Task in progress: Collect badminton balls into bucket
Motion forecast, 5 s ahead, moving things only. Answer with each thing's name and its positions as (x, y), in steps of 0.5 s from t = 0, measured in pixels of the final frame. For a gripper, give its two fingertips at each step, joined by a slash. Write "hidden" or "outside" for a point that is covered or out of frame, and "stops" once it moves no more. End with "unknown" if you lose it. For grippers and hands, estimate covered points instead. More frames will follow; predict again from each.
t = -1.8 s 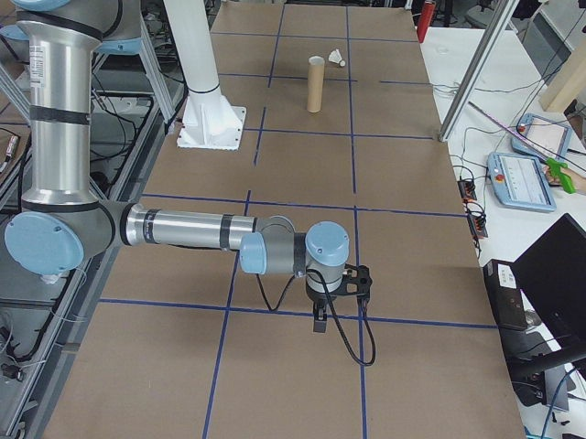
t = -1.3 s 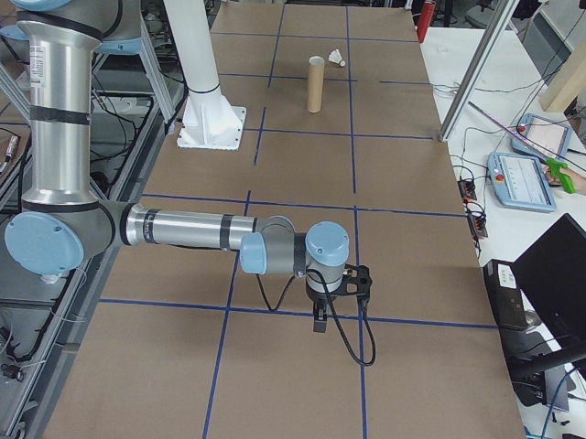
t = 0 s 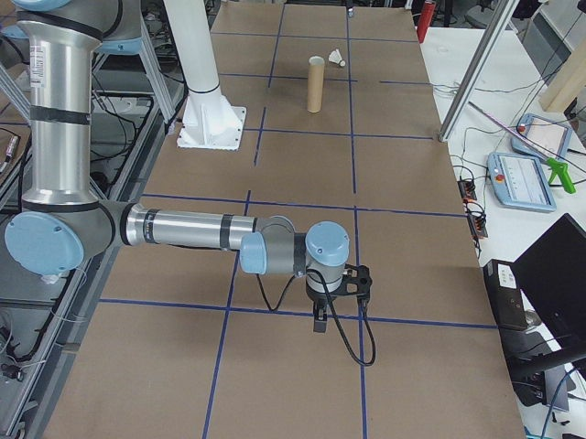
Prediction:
white shuttlecock: (337, 58) (337, 58) (337, 58) (337, 58) (337, 58) (336, 58) (335, 58) (335, 49) (336, 31) (338, 13) (331, 11)
right gripper (far arm): (350, 16)/(352, 13) (343, 29)/(347, 25) (337, 41)/(343, 37) (331, 51)/(340, 48) (332, 55)/(341, 52) (333, 56)/(339, 53) (334, 58)/(337, 54) (336, 49)/(337, 44) (337, 30)/(338, 26) (338, 11)/(339, 8) (332, 11)/(333, 7)

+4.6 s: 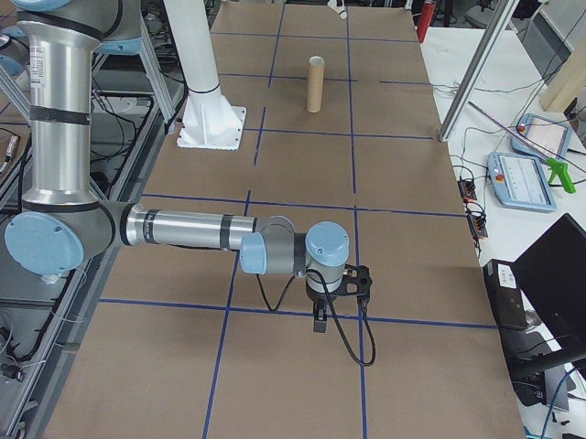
white shuttlecock: (338, 8) (329, 13) (320, 17) (317, 22) (320, 29) (324, 35) (325, 40) (322, 43) (319, 46) (317, 58) (317, 62)
right gripper (far arm): (339, 6)/(340, 3) (329, 12)/(330, 8) (319, 18)/(320, 14) (315, 24)/(317, 20) (318, 31)/(321, 26) (321, 37)/(325, 33) (322, 42)/(327, 38) (319, 45)/(325, 41) (316, 48)/(323, 43) stops

